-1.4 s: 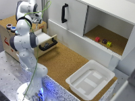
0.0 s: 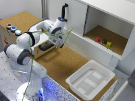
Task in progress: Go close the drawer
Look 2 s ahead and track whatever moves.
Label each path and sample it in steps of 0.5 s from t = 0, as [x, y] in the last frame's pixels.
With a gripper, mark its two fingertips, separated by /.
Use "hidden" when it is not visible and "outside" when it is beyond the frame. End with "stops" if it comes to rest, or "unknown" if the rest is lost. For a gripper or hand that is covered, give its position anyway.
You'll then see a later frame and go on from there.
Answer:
wooden drawer with black handle: [43, 44] [43, 44] [43, 44] [42, 43] [37, 40]
gripper: [58, 45]/[51, 41] [59, 48]/[54, 45] [56, 46]/[56, 46] [52, 44]/[52, 44] [47, 42]/[47, 42]

